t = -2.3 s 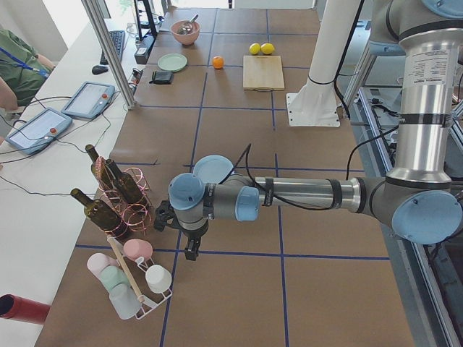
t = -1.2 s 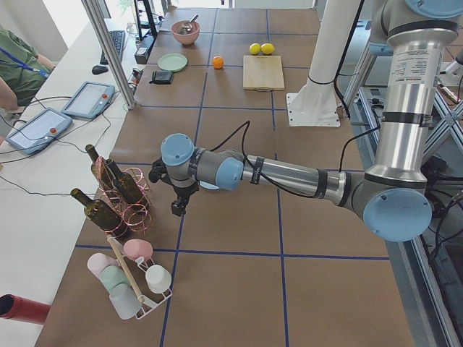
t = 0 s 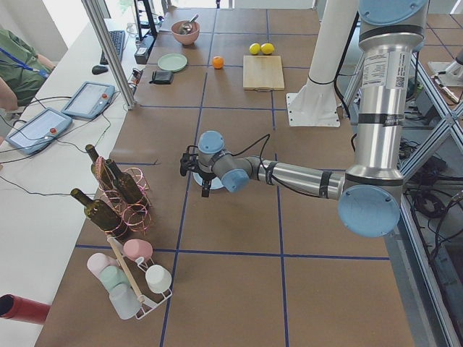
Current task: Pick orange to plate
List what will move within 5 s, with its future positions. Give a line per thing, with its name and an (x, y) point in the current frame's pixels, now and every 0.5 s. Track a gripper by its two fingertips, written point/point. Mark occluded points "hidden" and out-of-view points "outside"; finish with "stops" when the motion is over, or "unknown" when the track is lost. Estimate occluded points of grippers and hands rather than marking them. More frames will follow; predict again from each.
light blue plate: (213, 172) (213, 172) (213, 172) (213, 169) (212, 161) (212, 154) (211, 137) (211, 110) (214, 105) (219, 105) (219, 105)
robot's left gripper: (205, 195)/(208, 176) (212, 199)/(214, 181) (213, 198)/(214, 182) (213, 195)/(214, 183) (215, 187)/(215, 187) (220, 178)/(220, 177) (204, 144)/(204, 143) (214, 115)/(214, 115) (220, 115)/(220, 115) (224, 115)/(224, 115) (220, 121)/(216, 110)
robot's right gripper: (219, 8)/(218, 4) (218, 7)/(218, 3) (218, 7)/(218, 3) (219, 7)/(218, 3) (219, 7)/(219, 3) (219, 6)/(218, 2) (218, 7)/(218, 3) (215, 12)/(216, 9) (214, 18)/(216, 14) (214, 25)/(216, 20) (217, 37)/(218, 31)

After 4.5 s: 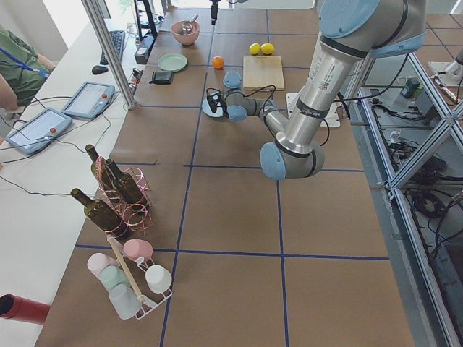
orange: (218, 62) (218, 62) (218, 62) (218, 62) (218, 62) (218, 62) (217, 61) (217, 60) (219, 68) (219, 79) (218, 92)
robot's left gripper: (224, 115)/(224, 115) (220, 121)/(216, 110) (212, 126)/(208, 111) (206, 129)/(203, 113) (205, 132)/(203, 116) (205, 133)/(203, 117) (205, 133)/(203, 117) (201, 134)/(200, 118) (193, 144)/(198, 129) (187, 177)/(200, 163) (182, 206)/(199, 190)
robot's right gripper: (214, 25)/(216, 20) (217, 37)/(218, 31) (219, 53)/(219, 46) (219, 59)/(219, 51) (220, 63)/(220, 54) (218, 65)/(218, 57) (218, 65)/(218, 58) (217, 62)/(217, 56) (219, 69)/(218, 63) (219, 90)/(218, 84) (219, 102)/(218, 95)

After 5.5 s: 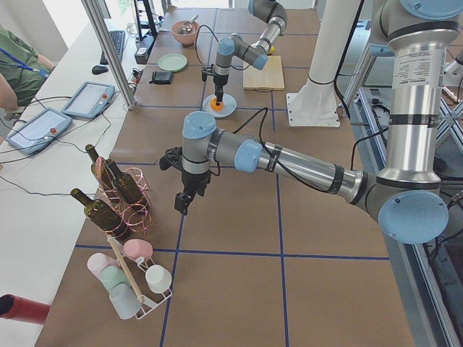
robot's left gripper: (184, 213)/(200, 196) (184, 220)/(199, 202) (190, 240)/(202, 218) (205, 249)/(213, 223) stops
robot's right gripper: (218, 105)/(217, 96) (215, 90)/(214, 80) (215, 50)/(212, 42) (217, 21)/(213, 15) (221, 7)/(218, 2) (227, 1)/outside (228, 1)/outside stops

